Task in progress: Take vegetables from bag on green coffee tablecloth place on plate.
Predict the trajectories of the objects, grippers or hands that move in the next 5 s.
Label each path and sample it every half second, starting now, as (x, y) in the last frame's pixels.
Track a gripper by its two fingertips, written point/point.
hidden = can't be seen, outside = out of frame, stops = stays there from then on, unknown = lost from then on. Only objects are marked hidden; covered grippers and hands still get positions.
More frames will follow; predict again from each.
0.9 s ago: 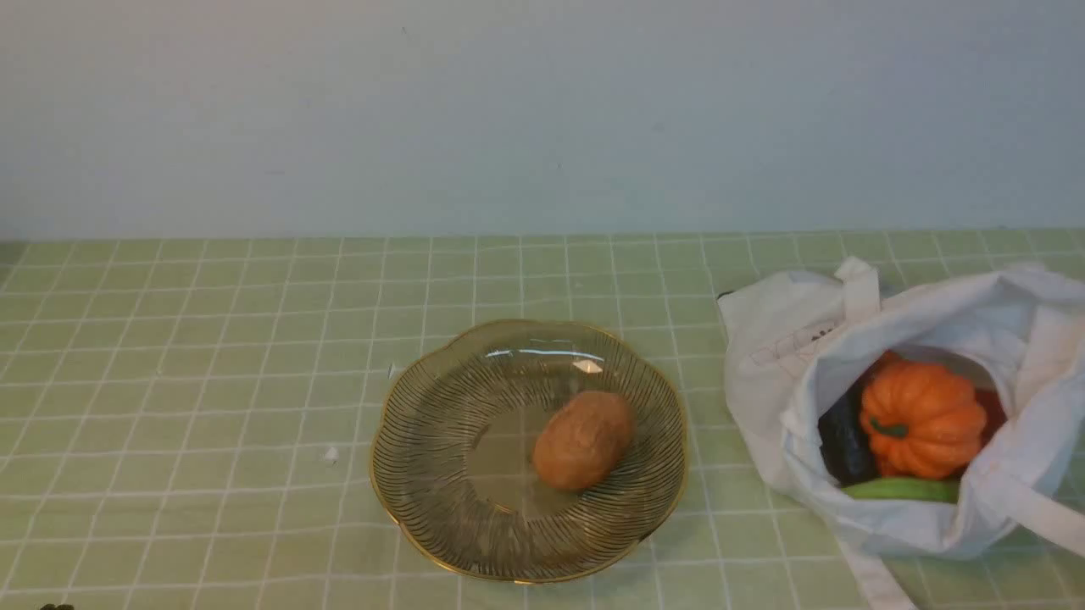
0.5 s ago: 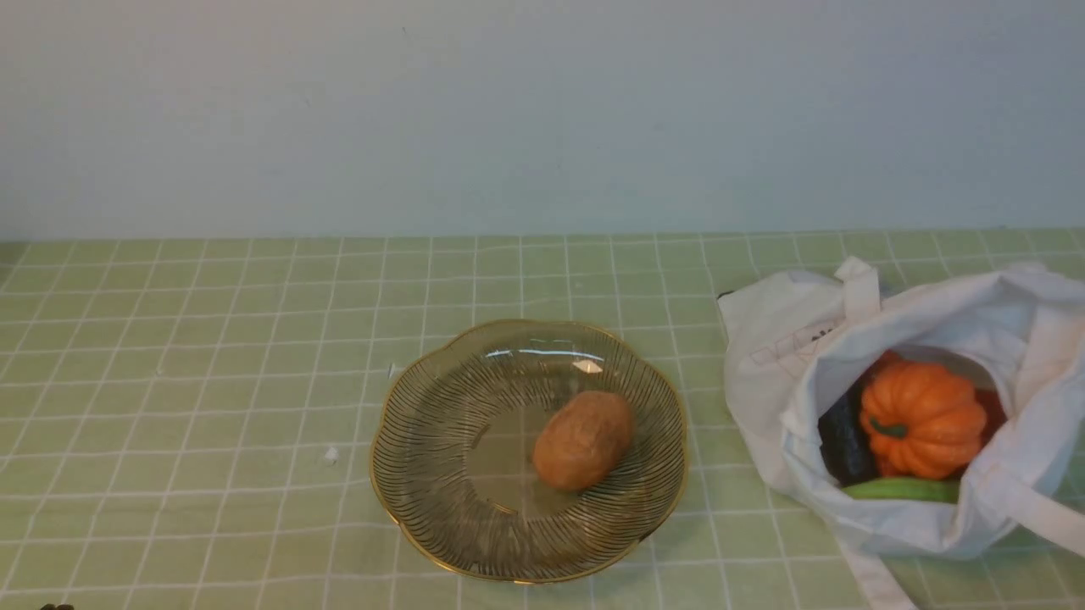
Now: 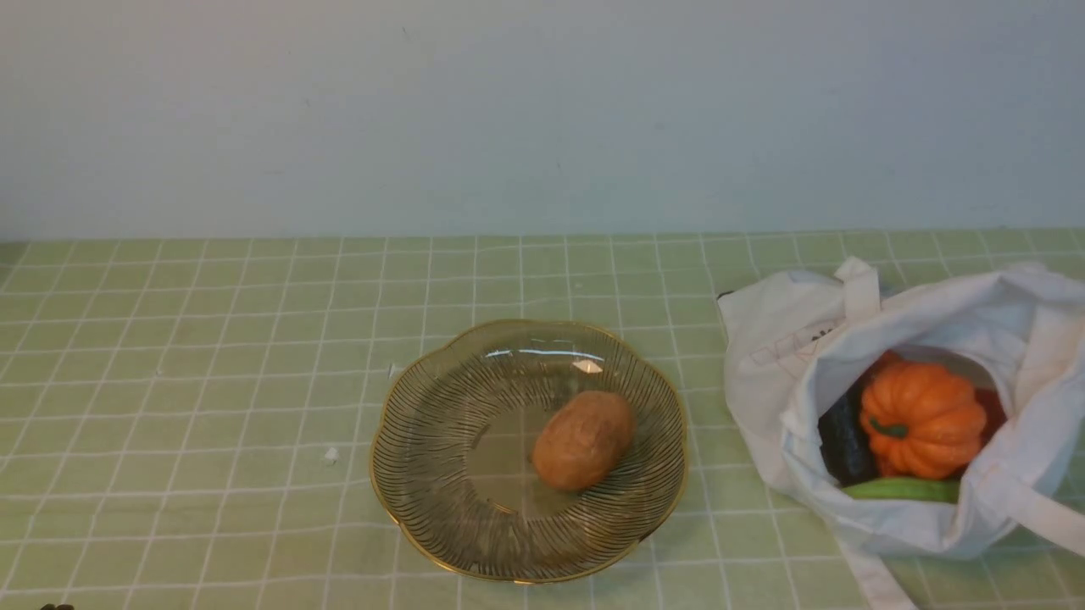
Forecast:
small orange pumpkin: (922, 419) (922, 419) (922, 419) (922, 419) (922, 419) (922, 419) (929, 422) (943, 429) (1007, 468) (788, 459) (571, 456)
robot's right gripper: outside outside outside outside (1024, 398)/(1024, 398) (846, 401)/(853, 395) (856, 428)/(891, 397) (883, 422)/(890, 415) (943, 422)/(947, 420) (752, 405)/(755, 403) (524, 419)/(528, 416)

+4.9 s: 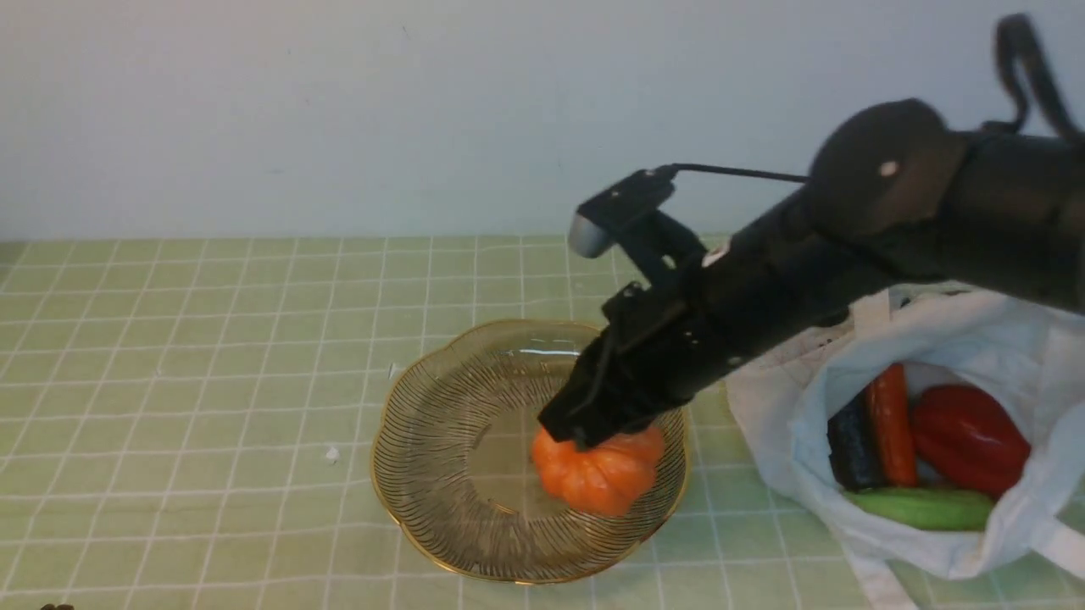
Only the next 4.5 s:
small orange pumpkin: (598, 457) (461, 449) (438, 426) (441, 410) stops
robot's right gripper: (555, 420)/(558, 417) (439, 403)/(456, 391) (536, 253)/(558, 241) outside outside outside outside outside outside outside

